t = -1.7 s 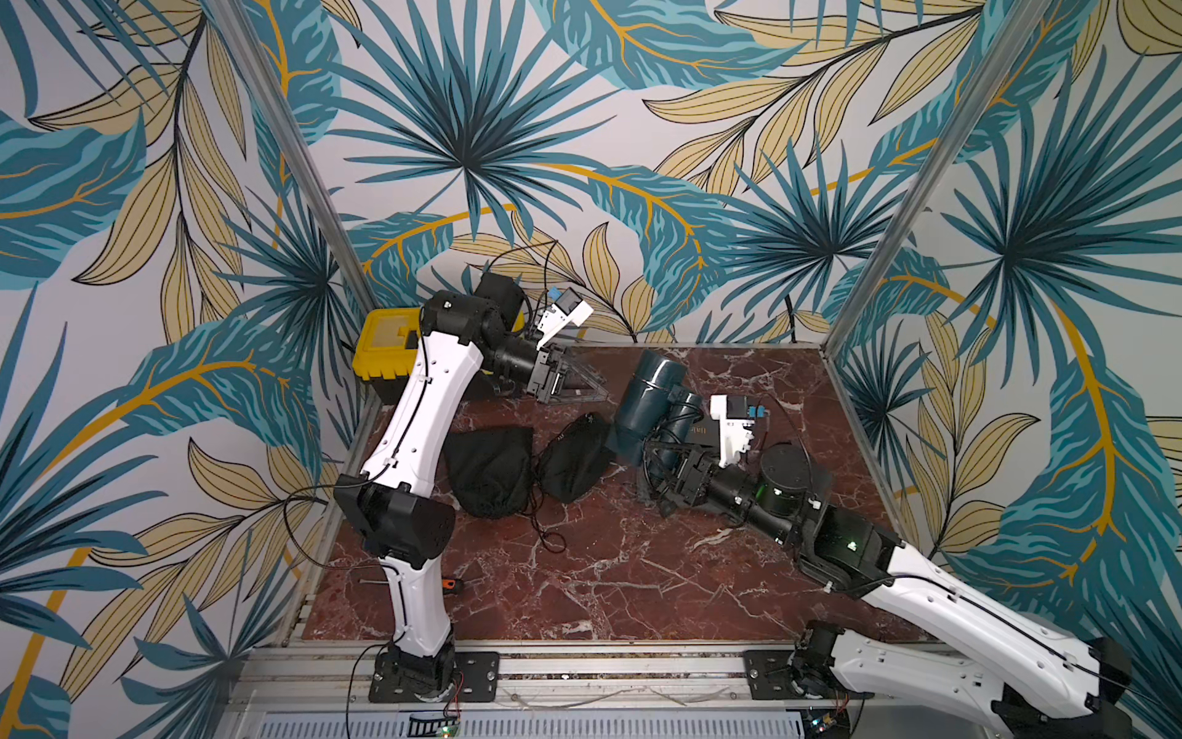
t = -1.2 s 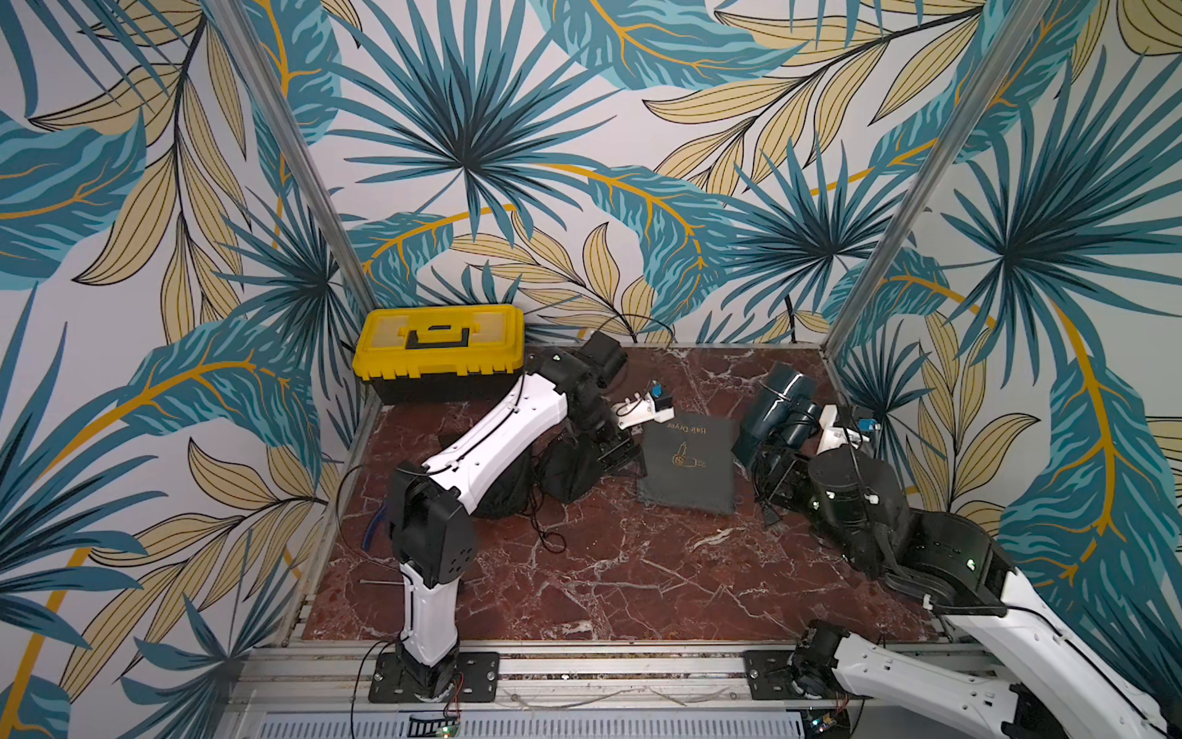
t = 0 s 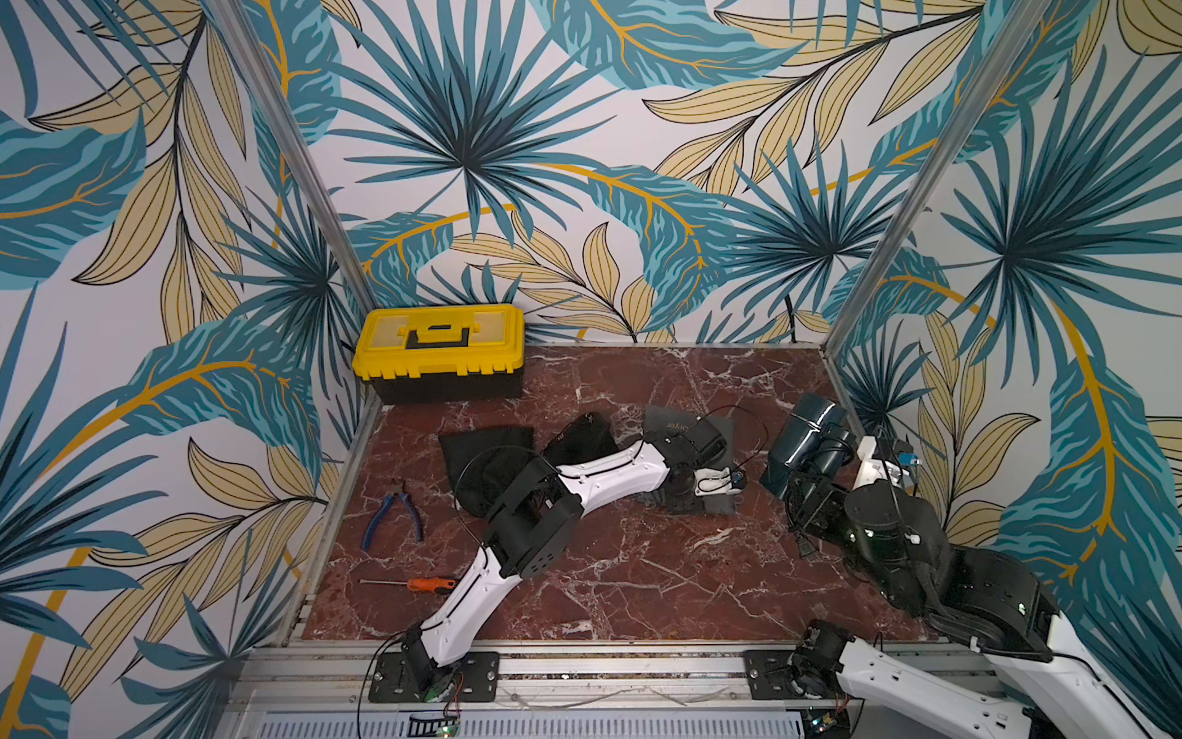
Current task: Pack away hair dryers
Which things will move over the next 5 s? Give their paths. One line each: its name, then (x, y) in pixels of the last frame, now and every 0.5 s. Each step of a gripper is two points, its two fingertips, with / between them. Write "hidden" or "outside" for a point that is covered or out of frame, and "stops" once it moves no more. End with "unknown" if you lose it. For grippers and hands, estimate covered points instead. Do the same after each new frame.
dark teal hair dryer: (809, 451) (816, 454) (815, 456) (815, 456) (813, 456) (811, 457) (812, 463) (798, 471) (781, 498) (737, 510) (712, 508)
robot's left gripper: (690, 489)/(693, 512) (690, 494)/(692, 508) (691, 499)/(691, 499) (690, 499)/(691, 502) (690, 495)/(691, 507) (688, 498)/(689, 506) (689, 491)/(690, 500) (688, 496)/(688, 497) (691, 445)/(691, 445) (706, 429)/(707, 430) (719, 436)/(719, 436)
robot's right gripper: (794, 476)/(814, 484) (802, 477)/(822, 485) (801, 481)/(821, 489) (802, 480)/(822, 488) (801, 480)/(822, 488) (801, 480)/(822, 488) (803, 484)/(824, 492) (798, 488)/(819, 495) (808, 520)/(826, 528) (725, 530)/(742, 535) (710, 525)/(727, 532)

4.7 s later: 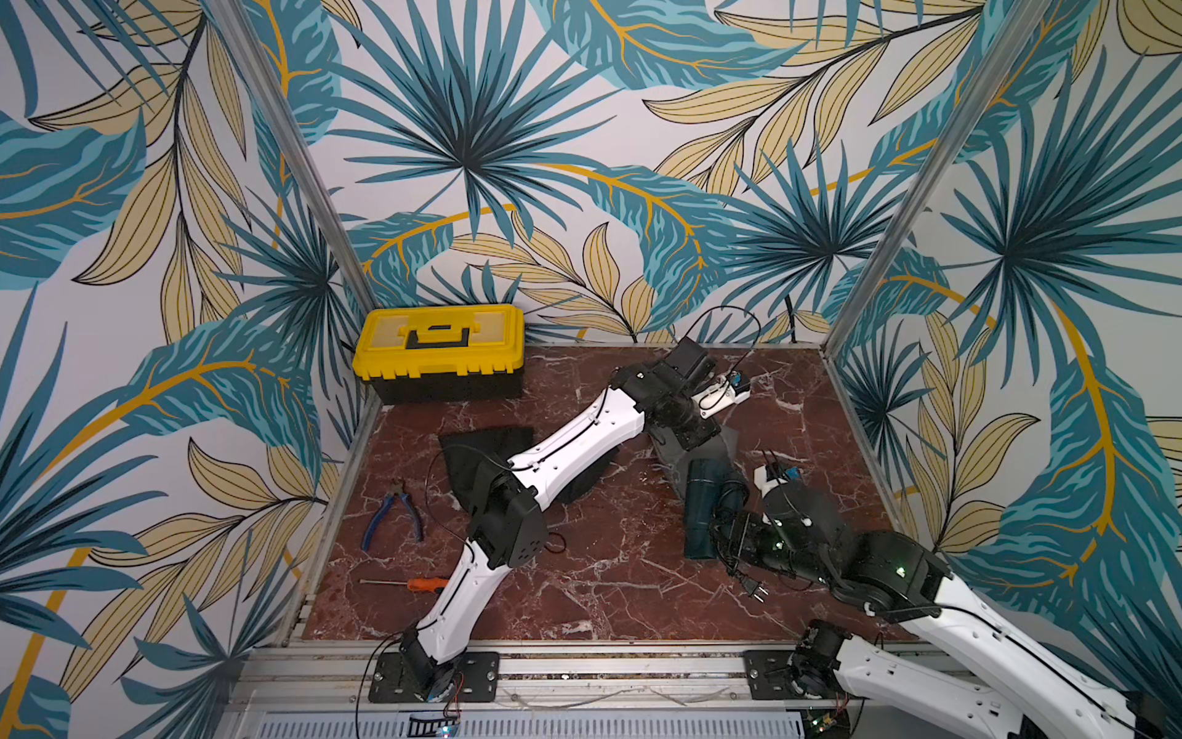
dark teal hair dryer: (713, 510) (711, 506) (700, 504) (713, 503) (717, 499) (720, 490) (729, 485) (739, 480) (737, 464) (733, 456) hidden
grey drawstring pouch: (694, 453) (718, 456) (720, 462) (726, 462) (724, 475) (722, 471) (728, 468) (731, 466) (717, 467) (700, 483) (688, 506)
robot's left gripper: (711, 433)/(711, 433) (723, 438)/(723, 438) (726, 463)/(726, 463) (725, 466)/(725, 466) (721, 488)/(721, 488) (729, 487)/(729, 487) (730, 486)/(730, 487) (738, 496)/(739, 496) (735, 473)/(735, 473) (723, 436)/(724, 436) (710, 464)/(710, 464)
robot's right gripper: (713, 527)/(731, 532) (708, 520)/(725, 527) (696, 513)/(713, 519) (714, 508)/(729, 517) (720, 500)/(735, 510) (717, 484)/(730, 494) (732, 469)/(743, 479) (733, 454)/(744, 466) (729, 443)/(740, 456) (717, 444)/(734, 458) (714, 441)/(737, 459)

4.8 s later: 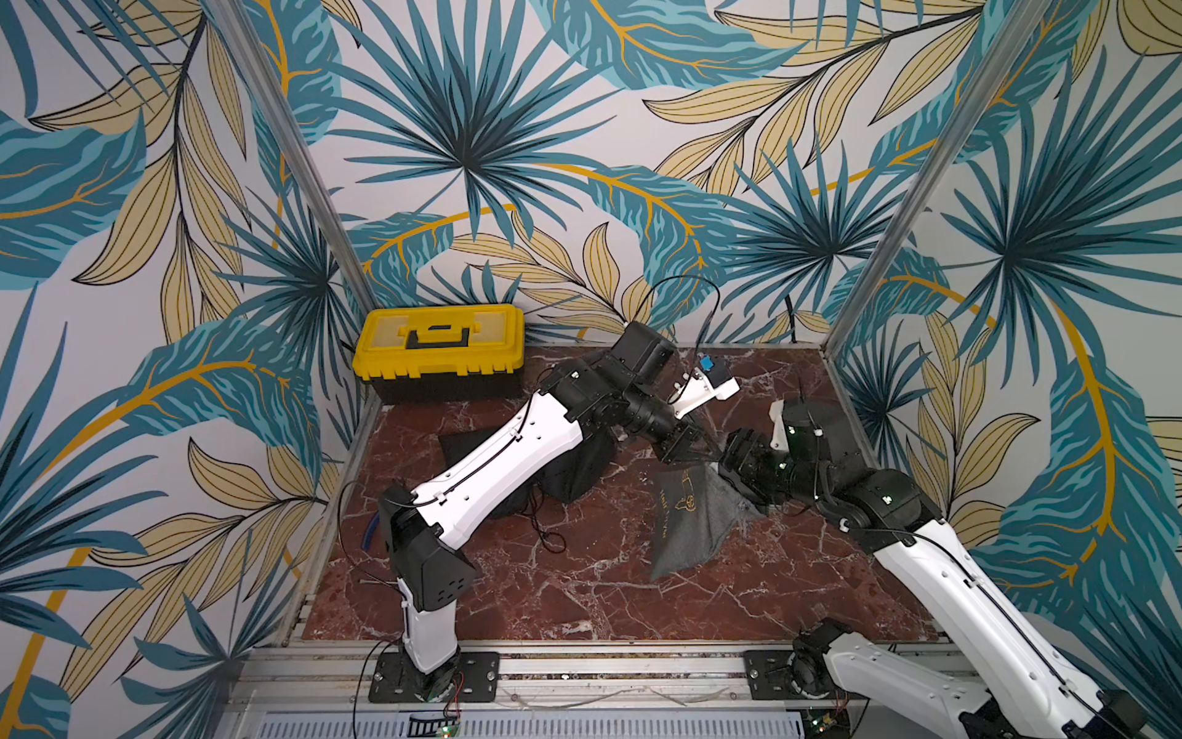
dark teal hair dryer: hidden (691, 495) (695, 490) (694, 484) (689, 482) (688, 479) (696, 473) (689, 473) (687, 479) (683, 474) (678, 464)
grey drawstring pouch: (698, 512) (674, 498) (680, 494) (681, 491) (671, 490) (669, 485) (691, 478) (683, 480) (684, 486) (680, 483) (673, 470)
robot's left gripper: (719, 459)/(720, 459) (693, 451)/(693, 452) (692, 447)/(692, 447) (692, 445)/(692, 445) (690, 442)/(690, 442) (686, 438)/(686, 438) (672, 435)/(673, 435) (670, 425)/(670, 425) (664, 435)/(664, 435) (656, 436)/(657, 436) (656, 414)/(657, 414)
robot's right gripper: (711, 445)/(734, 464) (733, 443)/(755, 458) (738, 492)/(757, 505) (740, 496)/(759, 509) (735, 497)/(753, 509) (722, 495)/(730, 501) (727, 460)/(727, 460) (725, 485)/(726, 485) (719, 494)/(719, 494) (715, 484)/(715, 484) (711, 478)/(711, 478)

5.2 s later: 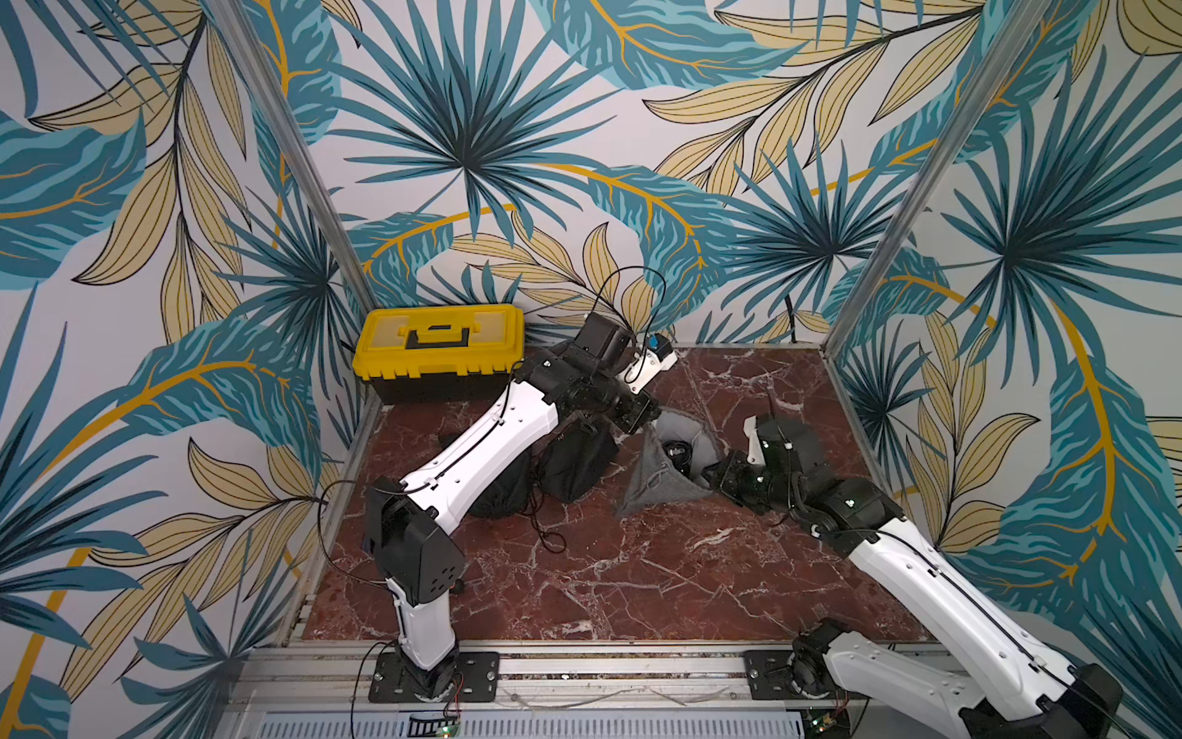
dark teal hair dryer: (676, 460) (661, 475) (639, 473) (634, 480) (639, 483) (641, 482) stops
grey drawstring pouch: (670, 464) (658, 471) (643, 472) (638, 476) (642, 479) stops
robot's left gripper: (657, 415)/(657, 415) (647, 433)/(647, 433) (638, 432)/(639, 432) (647, 434)/(647, 434) (650, 436)/(650, 436) (650, 436)/(651, 436) (651, 436)/(651, 436) (652, 436)/(652, 436) (652, 436)/(652, 436) (650, 436)/(650, 436) (640, 439)/(662, 447)
robot's right gripper: (704, 472)/(705, 473) (694, 476)/(702, 481) (692, 466)/(703, 473) (645, 475)/(655, 478) (658, 467)/(671, 471) (688, 490)/(703, 501) (676, 473)/(688, 485) (670, 473)/(677, 483) (672, 476)/(673, 479) (694, 450)/(694, 450) (701, 433)/(701, 433)

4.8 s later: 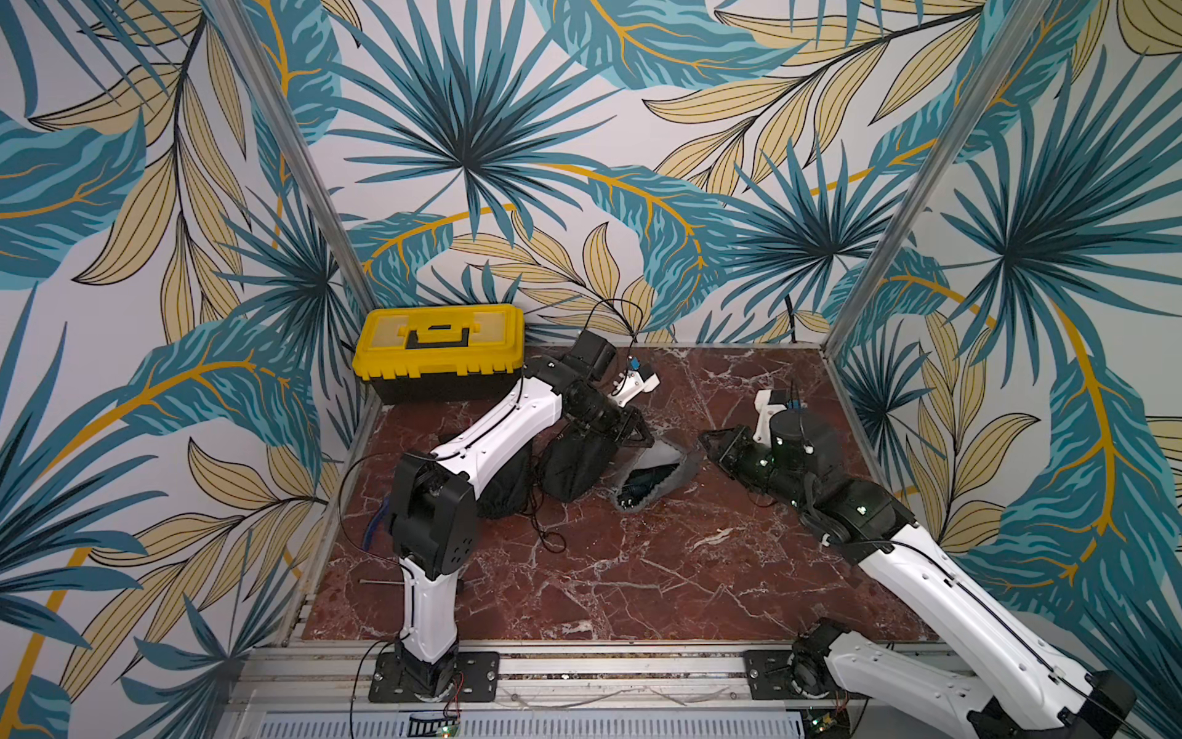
grey drawstring pouch: (650, 475) (654, 484) (656, 484) (656, 483) (656, 483) (656, 482) (642, 487) (634, 482) (641, 446) (640, 452) (637, 456)
robot's left gripper: (648, 443)/(653, 445) (612, 430)/(631, 444) (602, 518)/(610, 543) (616, 511)/(624, 534) (619, 521)/(622, 531) (609, 517)/(609, 517) (614, 444)/(614, 444) (608, 400)/(608, 400) (548, 363)/(548, 363) (539, 345)/(539, 345) (578, 341)/(578, 341)
robot's right gripper: (702, 435)/(702, 435) (697, 426)/(697, 426) (695, 424)/(695, 424) (697, 422)/(697, 422) (699, 421)/(699, 421) (708, 418)/(708, 418) (731, 419)/(731, 419) (741, 426)/(741, 426) (782, 447)/(782, 447) (798, 462)/(798, 462) (783, 445)/(783, 445)

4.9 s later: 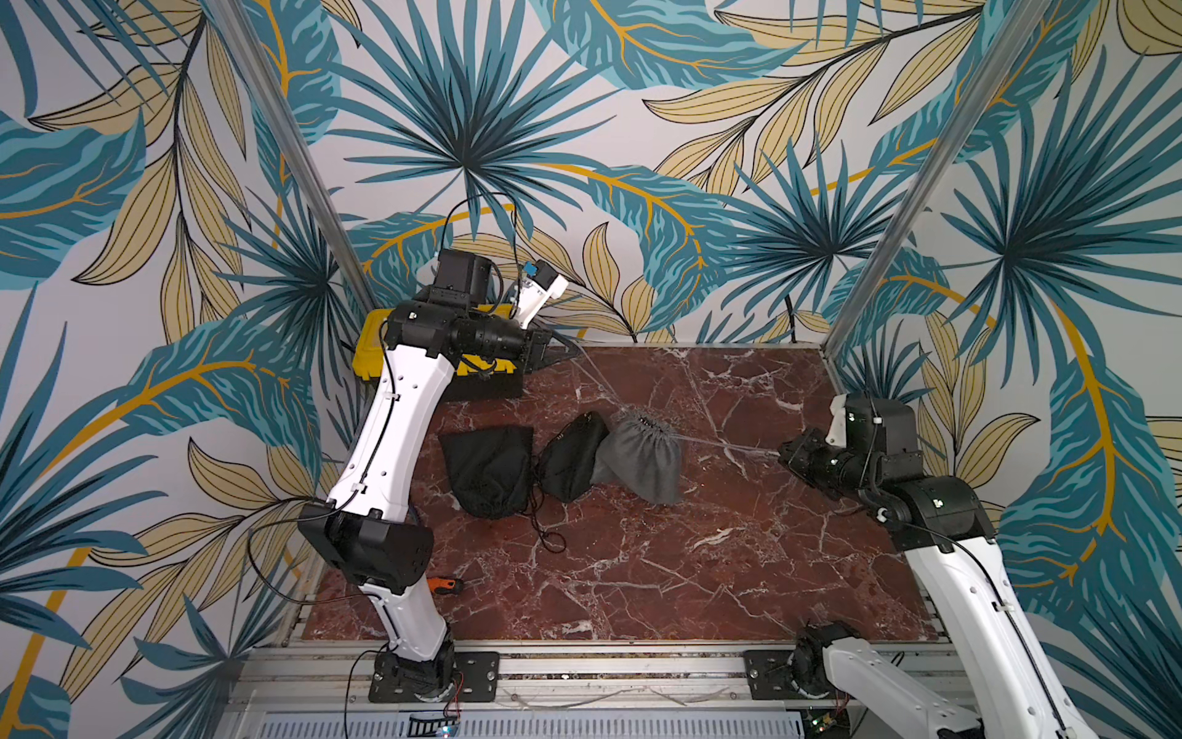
grey drawstring pouch: (639, 456) (627, 455) (647, 444) (676, 430) (659, 429) (659, 446) (659, 462) (653, 480) (663, 445) (674, 438) (674, 470)
robot's left gripper: (577, 351)/(577, 351) (596, 314)/(596, 314) (590, 293)/(590, 293) (516, 297)/(516, 297) (500, 304)/(500, 304) (494, 306)/(494, 306) (508, 326)/(508, 326) (550, 352)/(550, 352) (585, 294)/(585, 294) (596, 346)/(596, 346) (578, 402)/(578, 402)
robot's right gripper: (781, 447)/(781, 447) (789, 429)/(789, 429) (810, 426)/(810, 426) (842, 442)/(842, 442) (849, 440)/(849, 440) (843, 443)/(843, 443) (846, 446)/(846, 446) (838, 470)/(838, 470) (845, 445)/(845, 445) (815, 442)/(815, 442) (787, 482)/(787, 482)

